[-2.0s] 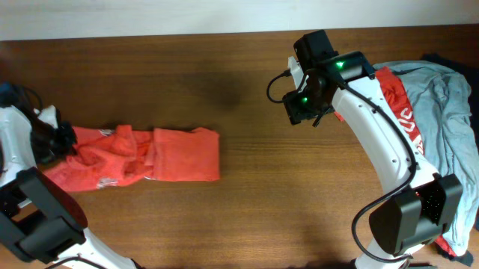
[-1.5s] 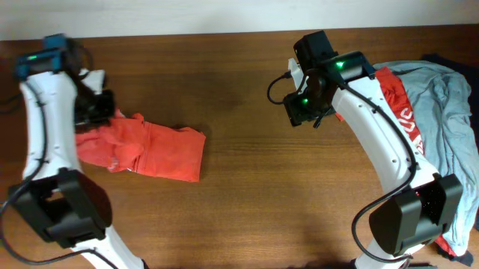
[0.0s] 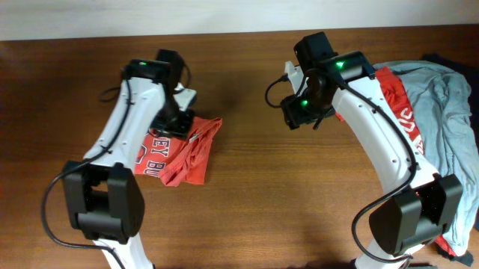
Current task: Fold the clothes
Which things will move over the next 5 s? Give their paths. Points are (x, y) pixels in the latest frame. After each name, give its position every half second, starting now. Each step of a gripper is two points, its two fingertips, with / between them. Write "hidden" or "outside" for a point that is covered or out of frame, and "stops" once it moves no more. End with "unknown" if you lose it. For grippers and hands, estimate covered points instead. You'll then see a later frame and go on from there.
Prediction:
red T-shirt with navy lettering: (172, 148) (172, 148) (172, 148) (172, 148) (173, 150) (174, 150) (174, 151) (174, 151) (174, 152) (167, 151) (156, 148)
robot's left gripper: (172, 136)/(184, 138) (135, 124)/(149, 123) (137, 141)/(152, 139) (136, 141)/(152, 139) (136, 140)/(152, 139) (131, 138)/(147, 134) (179, 124)/(184, 126) (198, 133)/(202, 135) (203, 147)/(206, 146) (192, 142)/(195, 141) (156, 104)/(166, 110)
robot's right gripper: (285, 122)/(306, 115) (213, 141)/(229, 129) (180, 156)/(197, 146) (187, 154)/(194, 151) (223, 148)/(231, 146) (241, 128)/(248, 124) (273, 127)/(281, 123) (274, 129)/(282, 125) (276, 132)/(284, 129) stops

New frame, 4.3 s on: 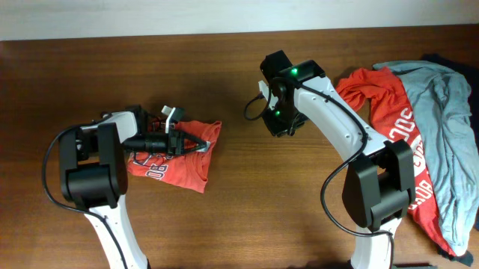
red T-shirt with navy lettering: (174, 152) (158, 148) (156, 148) (156, 148) (156, 158) (159, 182) (159, 182) (159, 182) (158, 179) (158, 171) (158, 167)
robot's left gripper: (201, 145)/(204, 144) (170, 123)/(176, 124) (128, 109)/(150, 115) (111, 106)/(141, 112) (126, 145)/(142, 145) (114, 161)/(145, 157) (115, 131)/(145, 126) (114, 133)/(144, 128) (116, 140)/(146, 134) (110, 140)/(141, 135) (127, 141)/(155, 140)
robot's right gripper: (277, 133)/(284, 129) (277, 133)/(284, 130) (277, 133)/(285, 130) (279, 137)/(287, 134) (280, 140)/(288, 136) (278, 144)/(286, 140) (218, 180)/(219, 179) (191, 199)/(192, 198) (188, 175)/(191, 172) (223, 118)/(233, 111) (241, 113)/(251, 106)

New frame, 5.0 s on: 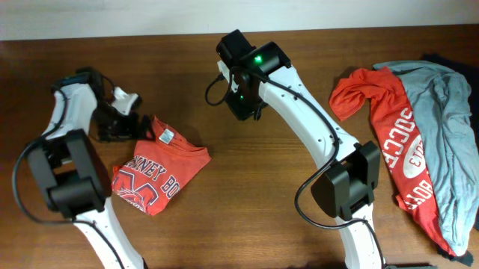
red T-shirt with navy lettering: (158, 167) (158, 169) (109, 143) (98, 144) (88, 145) stops
robot's left gripper: (127, 141)/(155, 140) (158, 149)/(159, 149) (92, 127)/(94, 126) (48, 143)/(76, 127) (40, 103)/(74, 88) (104, 89)/(141, 84) (85, 92)/(133, 92) (107, 195)/(153, 197) (110, 202)/(155, 204) stops
robot's right gripper: (241, 113)/(251, 106) (244, 114)/(253, 108) (285, 95)/(296, 90) (292, 94)/(303, 89) (310, 76)/(332, 71) (320, 77)/(358, 76) (357, 92)/(407, 89) (349, 184)/(393, 180) (344, 190)/(386, 187) stops

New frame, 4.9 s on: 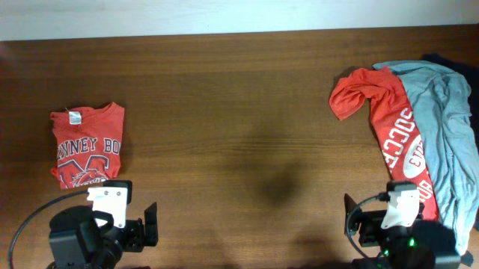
robot's left gripper: (110, 202)/(155, 204) (110, 203)/(155, 204) (110, 203)/(155, 204) (110, 203)/(155, 204) (108, 201)/(154, 202) (122, 166)/(166, 172) (131, 168)/(172, 176) stops
robot's right gripper: (346, 196)/(389, 192) (335, 162)/(375, 157) (330, 165)/(368, 160) stops

